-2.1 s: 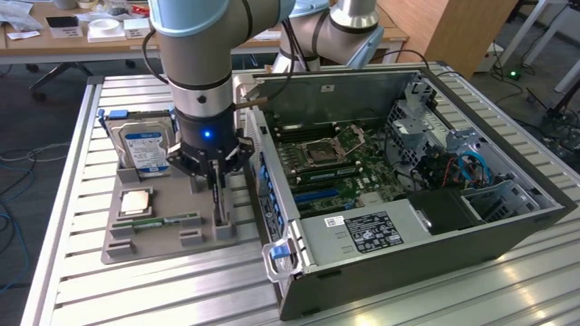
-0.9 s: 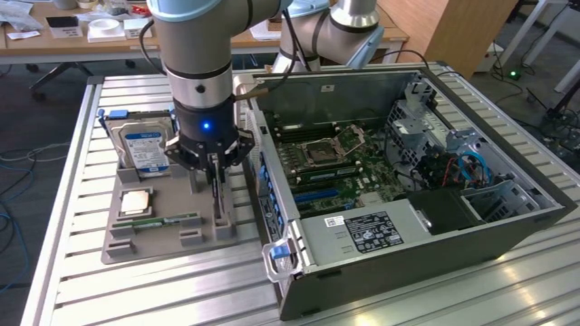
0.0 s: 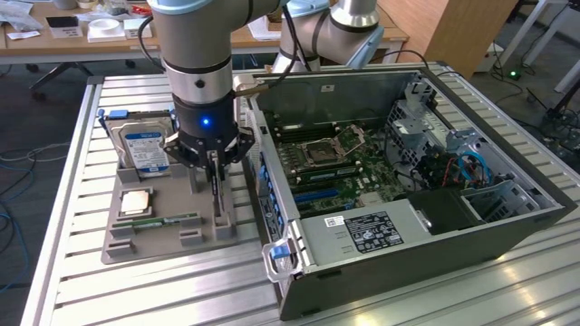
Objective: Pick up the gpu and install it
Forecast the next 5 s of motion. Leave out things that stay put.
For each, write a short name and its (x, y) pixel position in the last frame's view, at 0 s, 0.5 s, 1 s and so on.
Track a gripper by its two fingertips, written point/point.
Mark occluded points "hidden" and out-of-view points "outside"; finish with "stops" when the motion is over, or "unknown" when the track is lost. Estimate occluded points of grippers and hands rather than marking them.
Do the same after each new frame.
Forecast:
black graphics card: (217, 179) (216, 178) (216, 176) (216, 174) (215, 171) (215, 168) (214, 164) (213, 160) (213, 155) (212, 150) (212, 148)
gripper: (220, 178)/(211, 179) (220, 176)/(210, 177) (220, 175)/(210, 176) (220, 173)/(210, 174) (220, 169)/(209, 170) (219, 166)/(209, 167) (219, 163)/(209, 164) (219, 160)/(208, 161) (218, 157)/(208, 158) (218, 149)/(207, 150) (217, 147)/(207, 148)

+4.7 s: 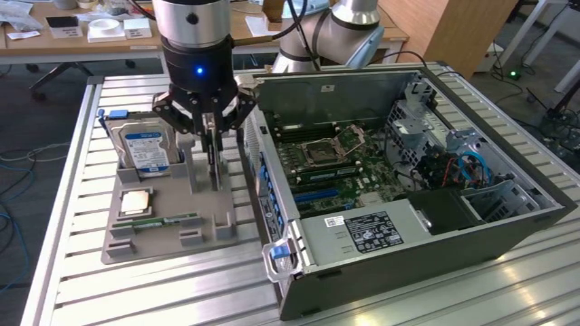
black graphics card: (212, 149) (212, 147) (212, 143) (211, 139) (211, 137) (210, 134) (210, 131) (209, 129) (209, 127) (209, 123) (209, 119)
gripper: (218, 149)/(207, 149) (217, 147)/(207, 148) (217, 143)/(206, 144) (217, 139)/(206, 140) (216, 136)/(205, 137) (216, 133)/(205, 134) (216, 131)/(205, 132) (216, 129)/(204, 130) (216, 127)/(204, 128) (216, 125)/(204, 126) (215, 122)/(203, 123)

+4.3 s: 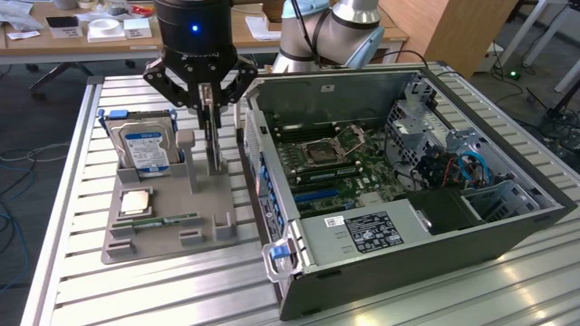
black graphics card: (209, 125) (209, 121) (208, 117) (208, 113) (207, 109) (207, 104) (206, 100) (206, 97) (209, 97) (212, 96) (215, 96)
gripper: (216, 126)/(204, 127) (215, 124)/(204, 124) (215, 119)/(203, 120) (215, 114)/(202, 115) (214, 108)/(202, 109) (214, 104)/(201, 104) (213, 99)/(201, 100) (213, 96)/(200, 97) (213, 96)/(200, 97) (215, 96)/(203, 97) (220, 96)/(207, 96)

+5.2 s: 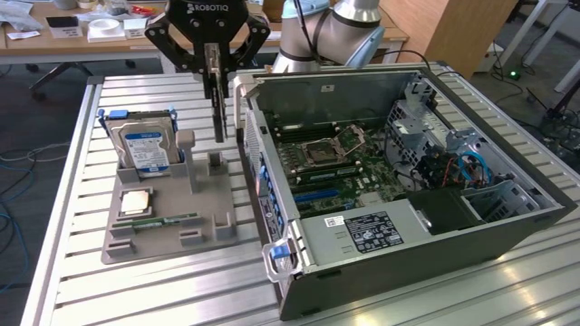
black graphics card: (217, 96) (223, 96) (229, 95) (234, 95) (240, 94) (245, 93) (249, 93) (253, 93) (256, 93) (259, 93) (262, 93)
gripper: (222, 96)/(209, 96) (228, 95)/(216, 96) (234, 95)/(221, 95) (239, 94)/(227, 95) (243, 94)/(231, 94) (247, 93)/(235, 94) (251, 93)/(239, 94) (254, 93)/(242, 93) (257, 93)/(245, 93) (260, 92)/(248, 93) (263, 92)/(252, 93)

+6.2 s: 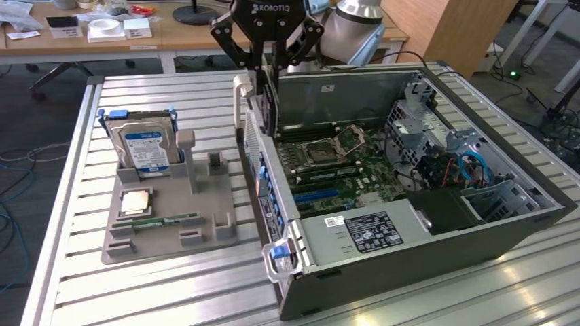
black graphics card: (270, 92) (273, 92) (276, 92) (282, 92) (288, 91) (296, 91) (304, 91) (313, 91) (320, 90) (327, 90) (332, 90)
gripper: (270, 91)/(259, 92) (273, 91)/(261, 92) (276, 91)/(265, 91) (281, 90)/(270, 91) (287, 90)/(276, 90) (295, 89)/(283, 90) (304, 88)/(293, 89) (312, 88)/(301, 88) (320, 87)/(309, 88) (326, 87)/(316, 87) (332, 86)/(322, 87)

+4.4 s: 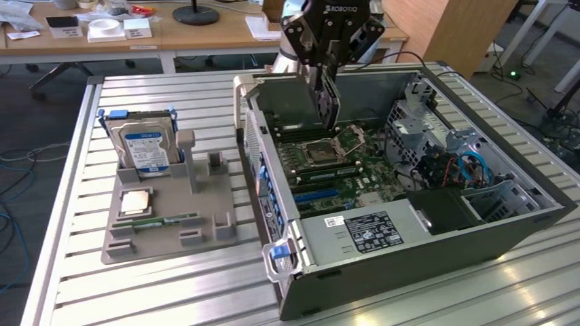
black graphics card: (326, 90) (331, 90) (336, 90) (341, 89) (345, 89) (352, 88) (361, 88) (371, 87) (379, 86) (388, 86) (397, 85)
gripper: (325, 87)/(315, 87) (331, 86)/(321, 87) (336, 86)/(326, 86) (340, 85)/(330, 86) (345, 85)/(335, 85) (351, 84)/(341, 85) (359, 84)/(349, 84) (371, 83)/(362, 83) (383, 82)/(374, 82) (395, 81)/(386, 81) (406, 80)/(397, 80)

